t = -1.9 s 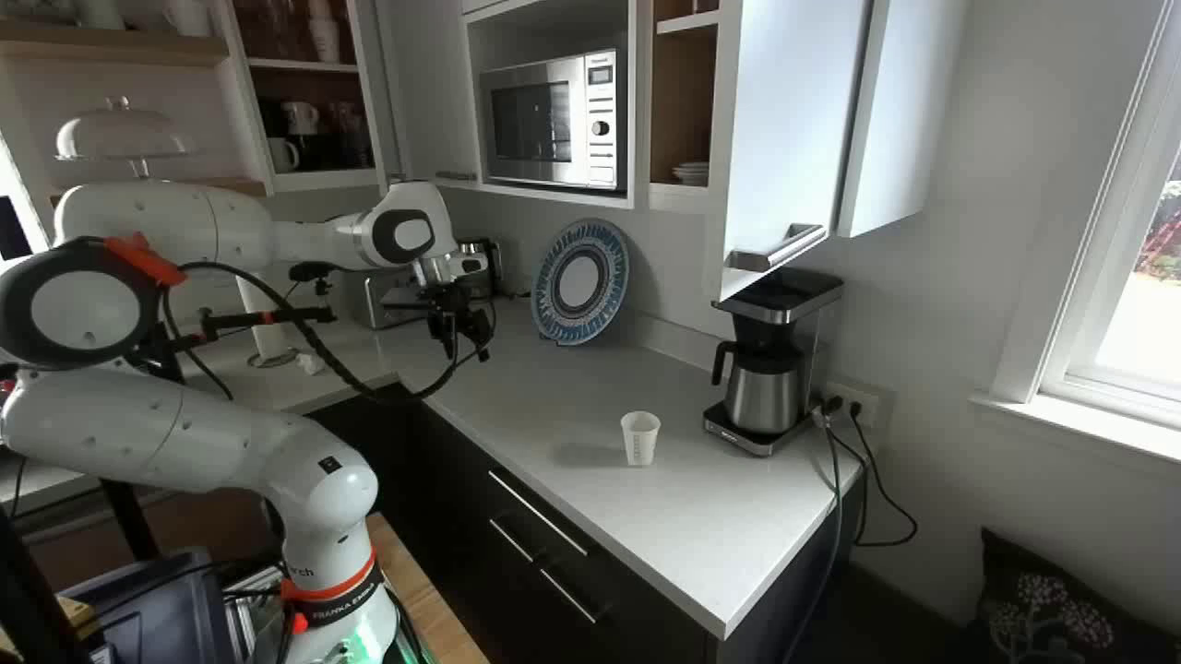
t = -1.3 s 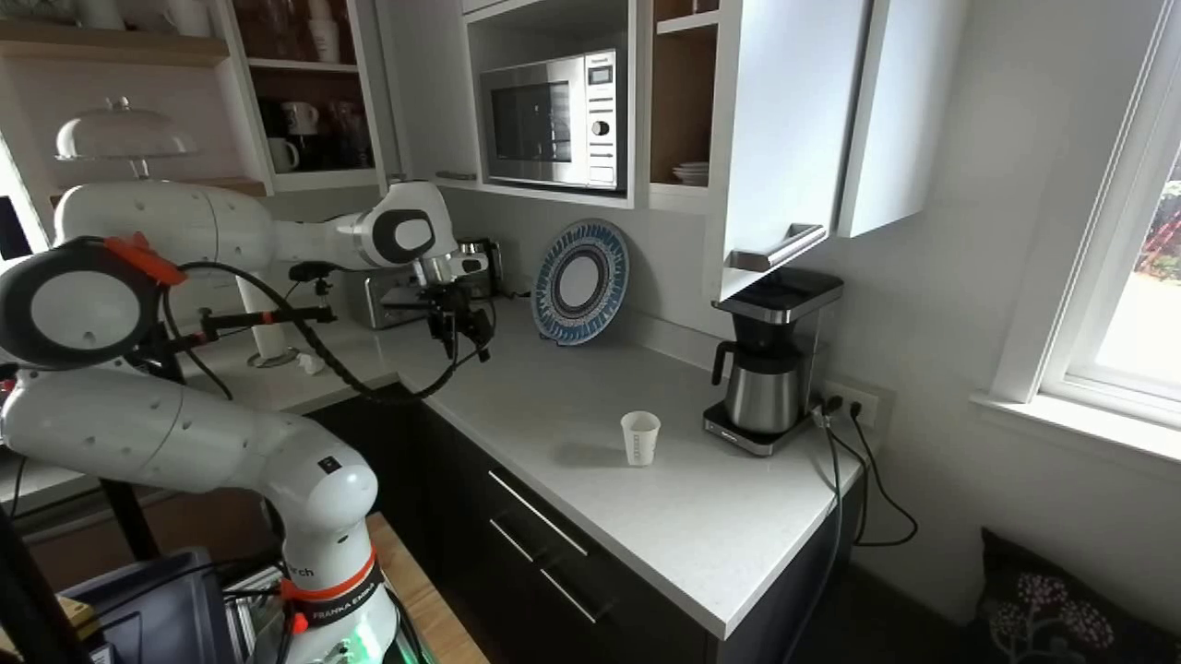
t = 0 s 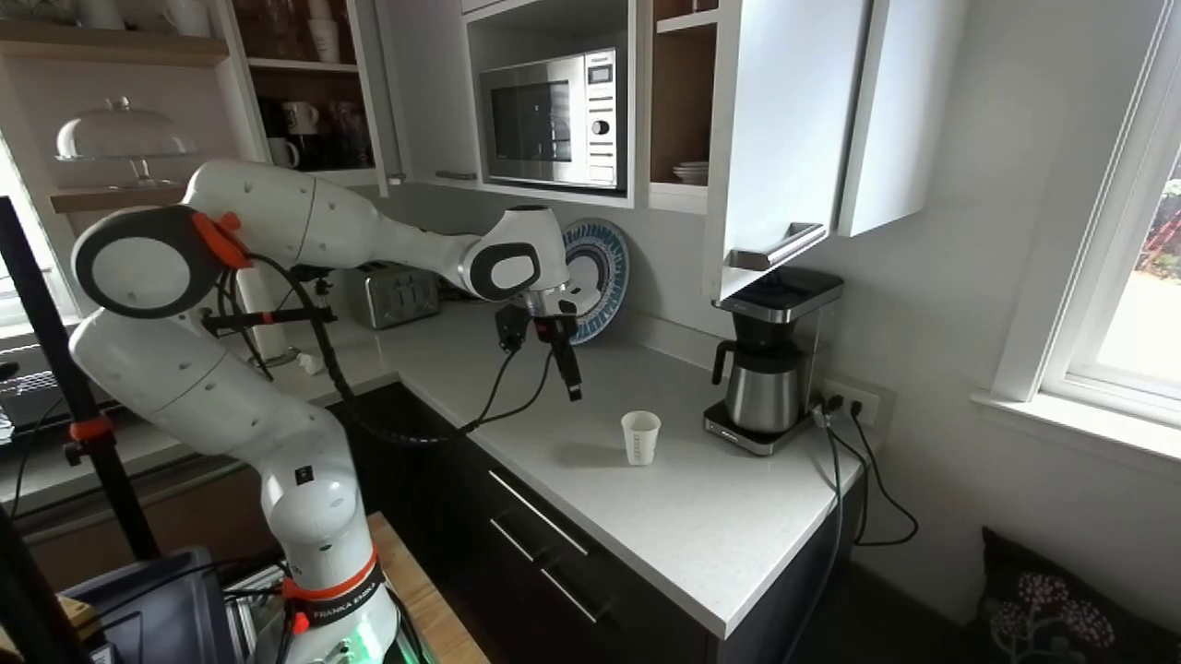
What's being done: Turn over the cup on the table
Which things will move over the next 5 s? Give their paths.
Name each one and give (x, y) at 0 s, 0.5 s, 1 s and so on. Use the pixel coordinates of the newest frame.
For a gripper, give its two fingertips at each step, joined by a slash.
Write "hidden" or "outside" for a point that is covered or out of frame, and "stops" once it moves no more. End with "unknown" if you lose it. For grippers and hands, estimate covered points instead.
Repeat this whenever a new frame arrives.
gripper: (577, 400)/(568, 379) (577, 398)/(567, 377) (577, 398)/(567, 377) (591, 413)/(583, 394) (617, 433)/(609, 415) (635, 443)/(627, 422) (640, 444)/(636, 422) (624, 445)/(624, 421) (603, 450)/(606, 428) stops

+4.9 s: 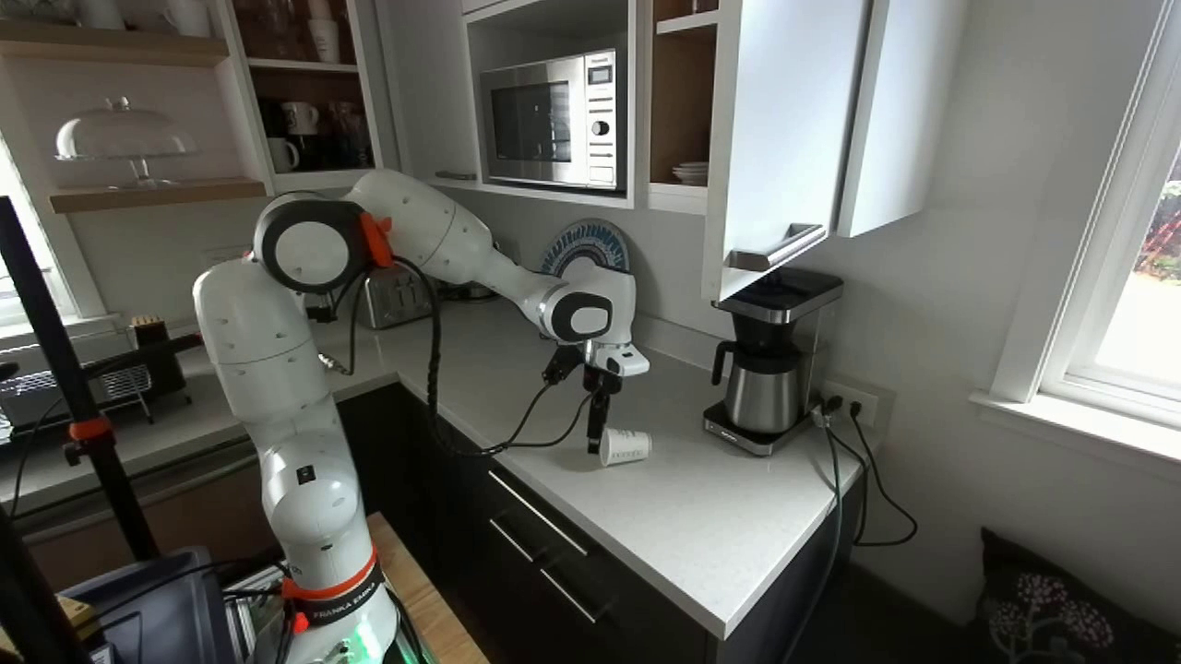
gripper: (595, 453)/(599, 432) (619, 447)/(621, 425) (661, 454)/(653, 431) (677, 468)/(660, 444) (665, 463)/(647, 436) (656, 462)/(638, 435) (654, 464)/(639, 442) (655, 461)/(644, 445) (663, 453)/(656, 438) (681, 438)/(679, 425) (678, 437)/(684, 427)

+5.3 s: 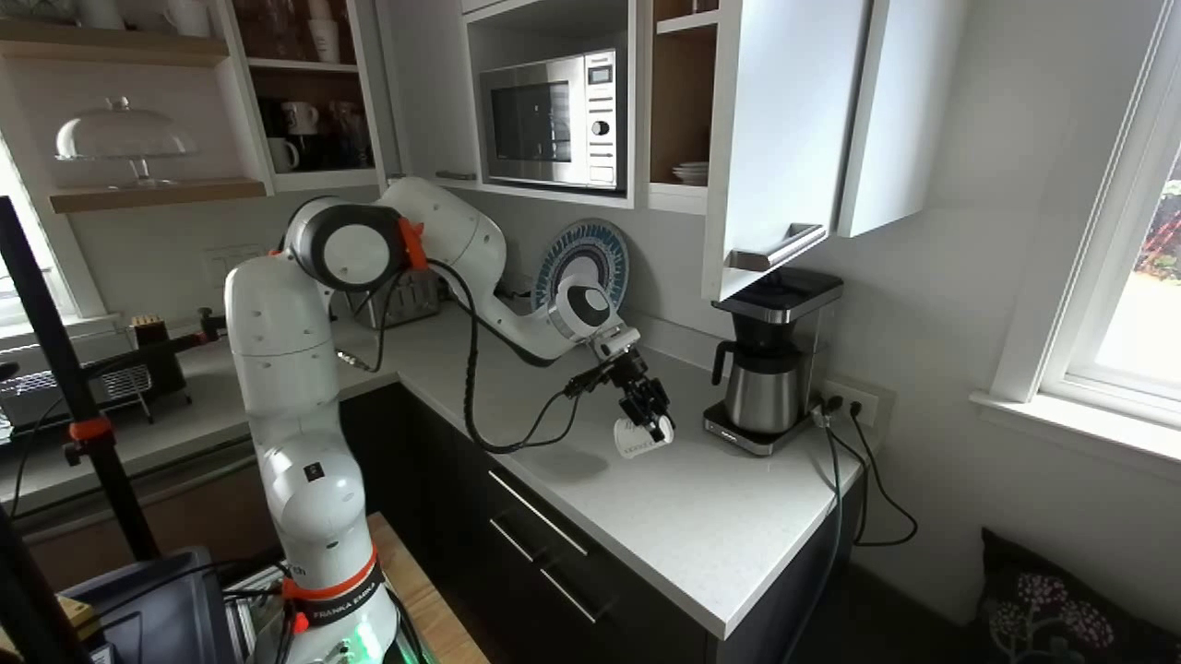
gripper: (663, 438)/(673, 429) (657, 441)/(670, 432) (660, 442)/(674, 433) (665, 439)/(679, 431) (661, 440)/(677, 433) (654, 442)/(677, 430) (655, 434)/(678, 420) (667, 423)/(684, 406) (665, 419)/(673, 397) (646, 423)/(646, 398) (642, 415)/(637, 393)

